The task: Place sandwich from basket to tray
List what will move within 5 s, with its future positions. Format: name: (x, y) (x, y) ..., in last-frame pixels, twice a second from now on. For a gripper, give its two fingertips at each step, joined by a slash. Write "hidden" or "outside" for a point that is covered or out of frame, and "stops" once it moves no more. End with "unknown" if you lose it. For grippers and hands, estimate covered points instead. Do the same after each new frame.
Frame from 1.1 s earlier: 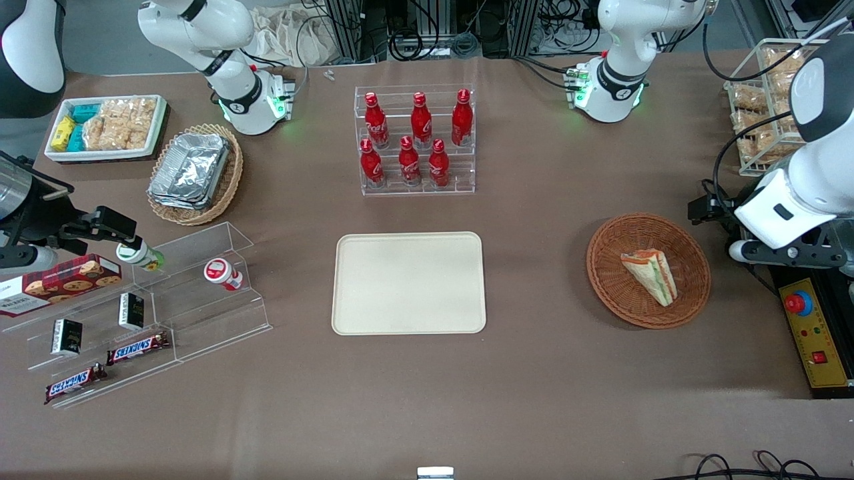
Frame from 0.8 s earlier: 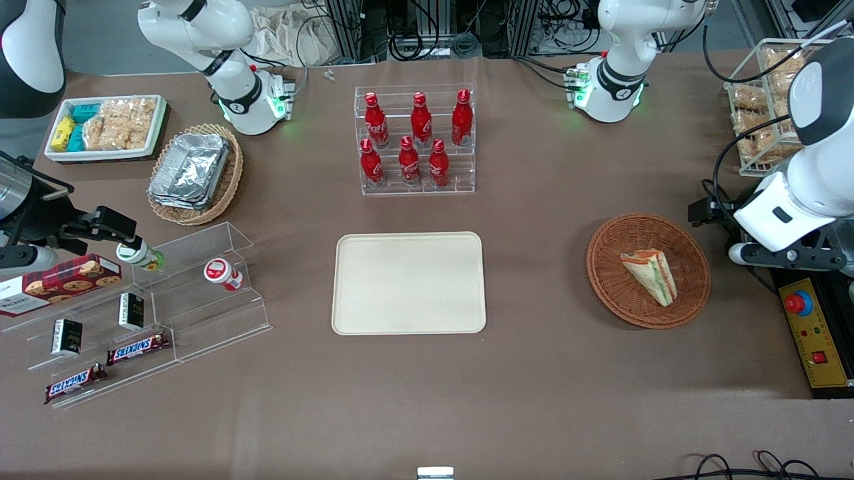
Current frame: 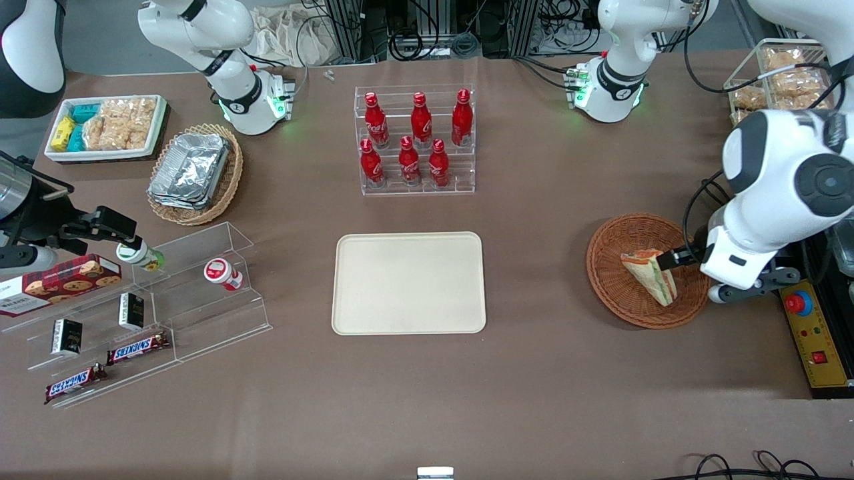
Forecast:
wrapped triangular sandwich: (651, 275) (651, 275) (651, 275) (651, 275) (653, 276) (675, 265) (664, 242) (568, 248) (482, 274) (462, 283) (462, 287)
gripper: (667, 267)/(710, 253) (650, 273)/(683, 255) (646, 271)/(677, 253) (639, 274)/(668, 256) (644, 272)/(654, 265) (667, 264)/(675, 259) (685, 236)/(692, 231) (547, 234)/(555, 234) (468, 266)/(476, 266) (456, 274)/(462, 274) (448, 278)/(473, 278)

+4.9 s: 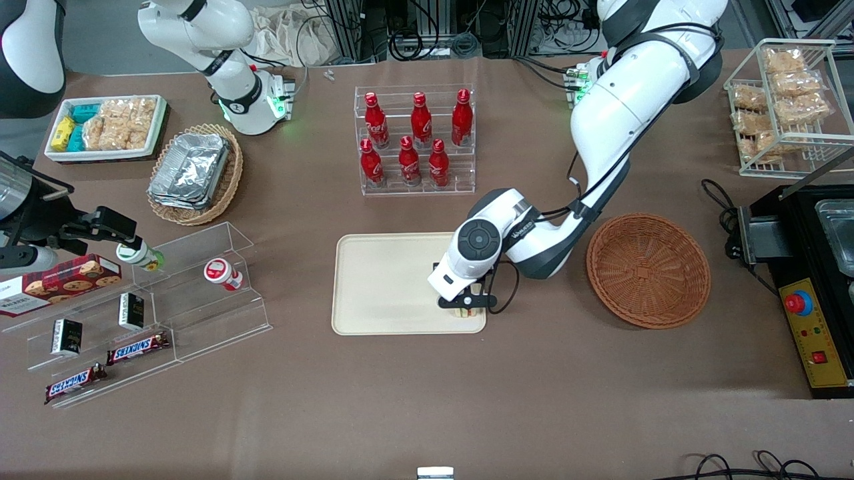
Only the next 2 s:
gripper: (452, 277)/(470, 277) (452, 281)/(489, 278) (538, 262)/(583, 254) (658, 237)/(707, 236) (686, 244)/(736, 245)

